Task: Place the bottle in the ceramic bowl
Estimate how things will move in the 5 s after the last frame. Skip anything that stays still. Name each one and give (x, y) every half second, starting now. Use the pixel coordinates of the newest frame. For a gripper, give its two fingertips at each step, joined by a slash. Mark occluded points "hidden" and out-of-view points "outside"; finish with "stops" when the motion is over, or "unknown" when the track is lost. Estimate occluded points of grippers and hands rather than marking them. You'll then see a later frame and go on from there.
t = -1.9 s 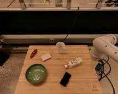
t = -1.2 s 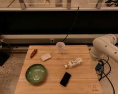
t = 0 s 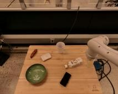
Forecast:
robot's right gripper: (88, 68)/(85, 55) (86, 68)/(82, 56) (84, 68)/(80, 57) (84, 68)/(79, 57) (84, 68)/(79, 57) (84, 68)/(79, 58) (84, 67)/(79, 58) (85, 67)/(79, 58) (85, 67)/(79, 58) (84, 65)/(80, 59) (83, 64)/(81, 60)

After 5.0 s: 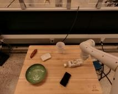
white plastic bottle: (74, 63) (64, 61) (61, 58) stops
robot's right gripper: (83, 64)/(81, 60) (83, 63)/(81, 60) (83, 65)/(78, 59) (80, 62)/(77, 59) (79, 63)/(74, 58) (77, 62)/(74, 59) (76, 62)/(73, 59) (75, 61)/(73, 59) stops

